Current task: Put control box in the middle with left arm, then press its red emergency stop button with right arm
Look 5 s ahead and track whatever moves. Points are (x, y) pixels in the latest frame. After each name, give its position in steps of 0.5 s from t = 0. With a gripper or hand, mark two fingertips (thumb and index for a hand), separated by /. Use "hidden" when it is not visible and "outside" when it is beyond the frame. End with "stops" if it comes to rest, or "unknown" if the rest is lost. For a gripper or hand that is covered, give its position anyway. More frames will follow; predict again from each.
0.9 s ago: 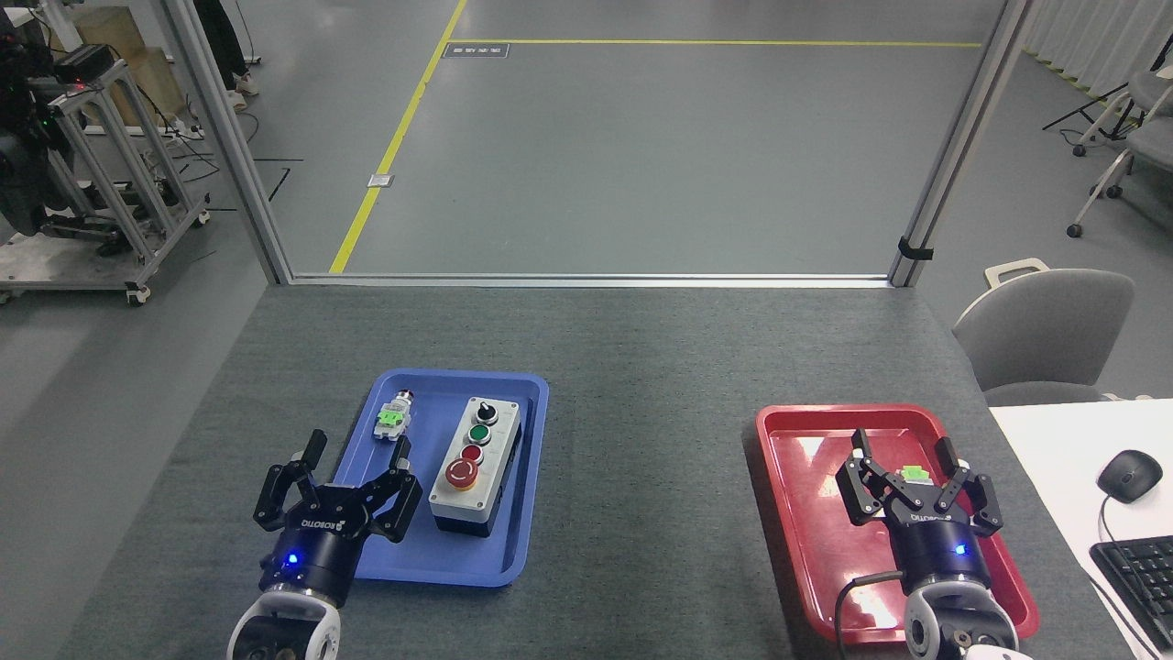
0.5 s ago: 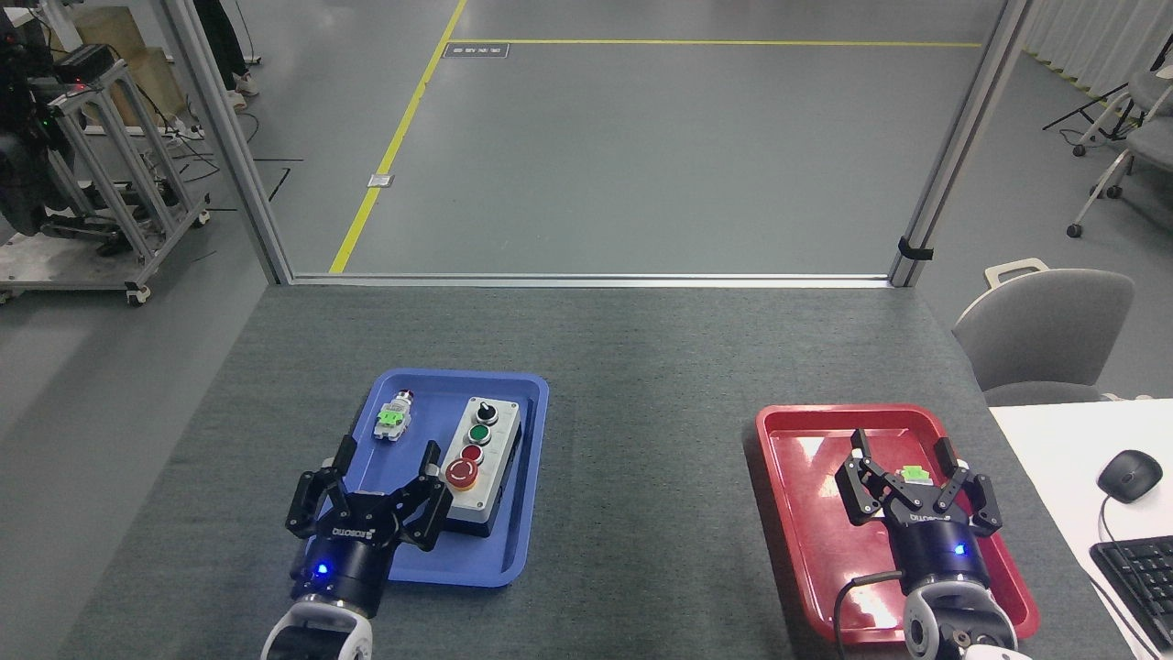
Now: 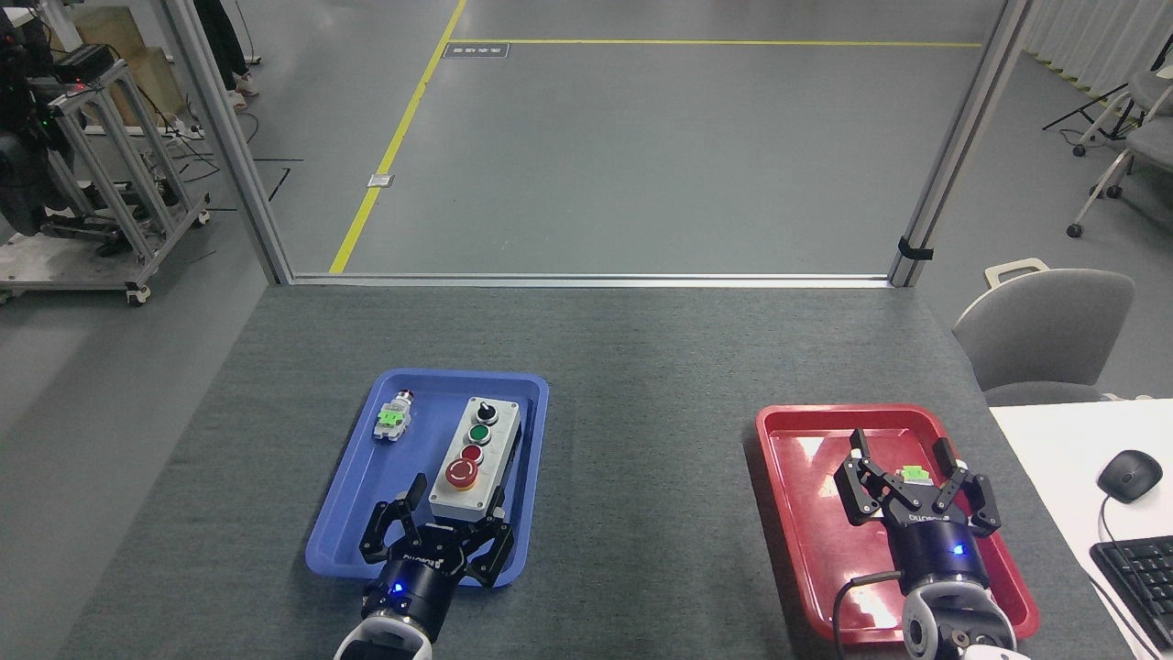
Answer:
gray control box with buttons: (476, 464) (476, 464) (476, 464) (476, 464) (476, 464) (476, 464) (475, 462) (470, 453) (539, 416) (633, 455) (662, 497)
left robot hand: (508, 532)/(500, 490) (488, 524)/(478, 491) (495, 517)/(478, 486) (497, 511)/(481, 482) (497, 502)/(487, 474) (503, 513)/(495, 484) (504, 515)/(495, 488) (501, 503)/(492, 479) (569, 480)/(561, 452) (654, 530)/(647, 501) (684, 570)/(676, 543)
robot's left gripper: (423, 475)/(494, 485) (403, 479)/(472, 488) (407, 487)/(473, 494) (412, 484)/(478, 490) (417, 463)/(483, 465) (424, 481)/(489, 484) (426, 481)/(490, 485) (464, 472)/(465, 473) (493, 419)/(493, 419) (648, 472)/(648, 472) (621, 502)/(671, 529)

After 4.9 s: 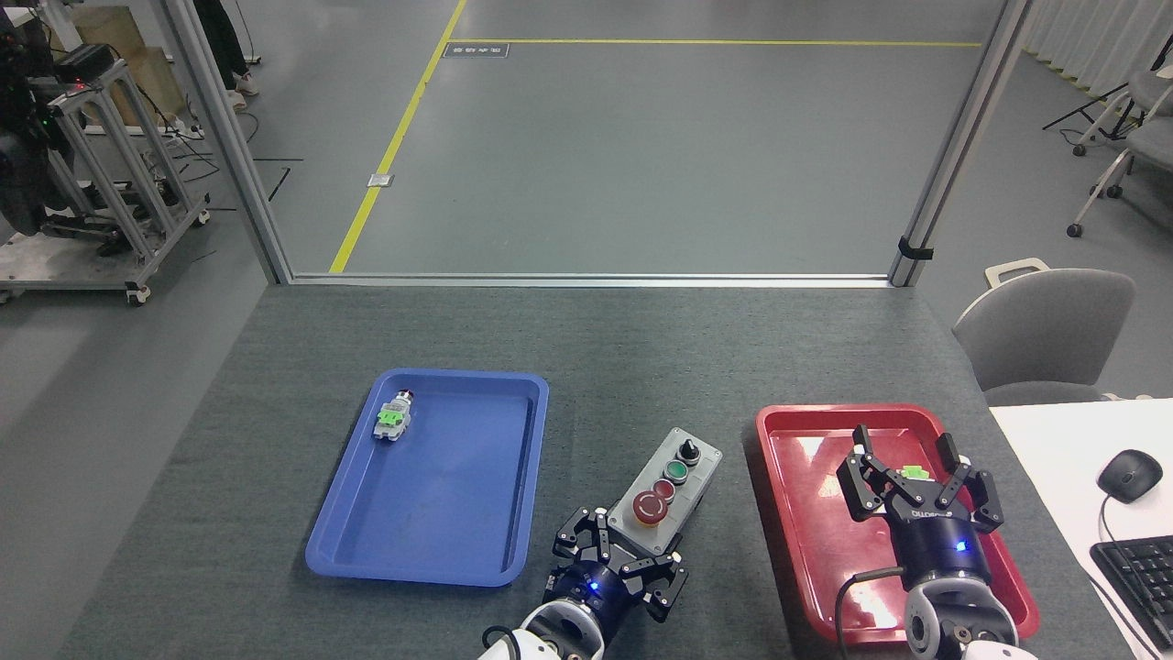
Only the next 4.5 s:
left robot hand: (682, 570)/(673, 544) (691, 570)/(684, 539) (602, 585)/(598, 552) (440, 490)/(434, 448) (380, 470)/(367, 429) (375, 468)/(364, 430) (390, 481)/(378, 444) (414, 493)/(402, 457) (424, 495)/(411, 460) (425, 495)/(411, 460)
right robot hand: (843, 469)/(861, 429) (850, 469)/(869, 429) (843, 455)/(856, 413) (718, 529)/(698, 485) (671, 530)/(653, 491) (640, 526)/(624, 490) (629, 531)/(614, 497) (640, 523)/(630, 487) (726, 464)/(729, 423) (808, 464)/(821, 423)
robot's left gripper: (632, 502)/(667, 521) (615, 496)/(678, 529) (527, 509)/(595, 537) (357, 439)/(428, 447) (292, 433)/(362, 427) (286, 434)/(357, 427) (290, 444)/(360, 437) (336, 469)/(402, 458) stops
robot's right gripper: (937, 437)/(860, 430) (944, 437)/(867, 430) (882, 408)/(878, 408) (699, 485)/(699, 485) (653, 492)/(653, 492) (616, 485)/(616, 485) (613, 505)/(613, 505) (623, 508)/(622, 510) (782, 384)/(716, 403) (903, 437)/(829, 438)

